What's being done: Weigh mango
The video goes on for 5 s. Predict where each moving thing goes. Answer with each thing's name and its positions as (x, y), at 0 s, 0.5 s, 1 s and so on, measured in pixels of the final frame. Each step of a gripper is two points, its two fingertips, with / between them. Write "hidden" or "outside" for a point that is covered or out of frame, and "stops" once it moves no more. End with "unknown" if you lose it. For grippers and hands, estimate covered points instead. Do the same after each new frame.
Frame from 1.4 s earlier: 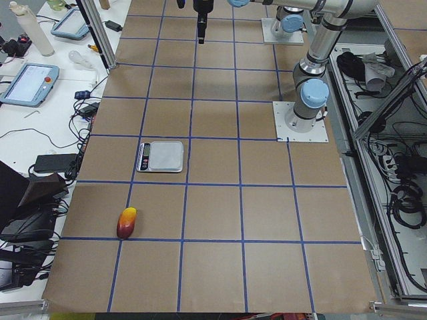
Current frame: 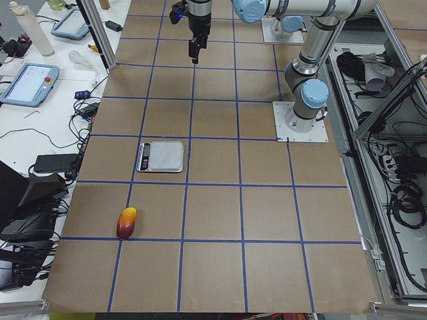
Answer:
black robot gripper: (195, 63)/(202, 49) (186, 105)/(199, 92) (177, 147)/(196, 135) (160, 181)/(183, 170) (136, 204)/(162, 196) (127, 212)/(154, 207) (118, 220)/(145, 217) (115, 223)/(142, 222) (117, 224)/(141, 224) stops

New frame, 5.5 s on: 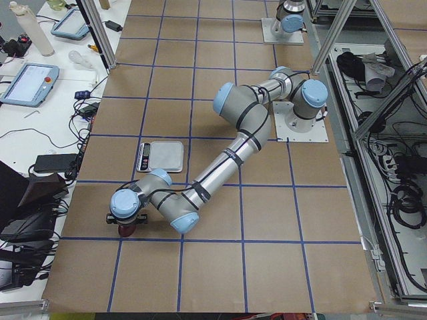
red and yellow mango: (127, 221) (134, 204) (143, 186) (154, 167) (163, 150) stops
black robot gripper: (118, 224)/(137, 224) (126, 207)/(144, 207) (134, 189)/(153, 189) (145, 169)/(163, 169) (155, 152)/(172, 152) (155, 153)/(172, 153) (155, 153)/(173, 153) (155, 151)/(175, 150) (155, 148)/(178, 148) (162, 138)/(186, 135) (181, 115)/(204, 108)

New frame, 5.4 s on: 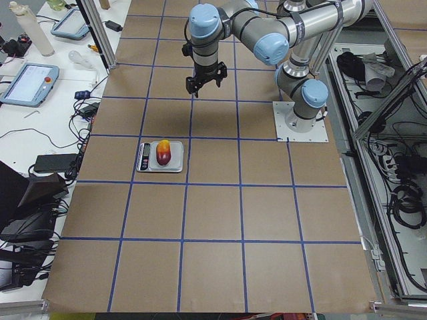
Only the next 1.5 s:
black robot gripper: (197, 97)/(219, 87) (201, 80)/(217, 68) (206, 62)/(216, 49) (209, 51)/(216, 38)

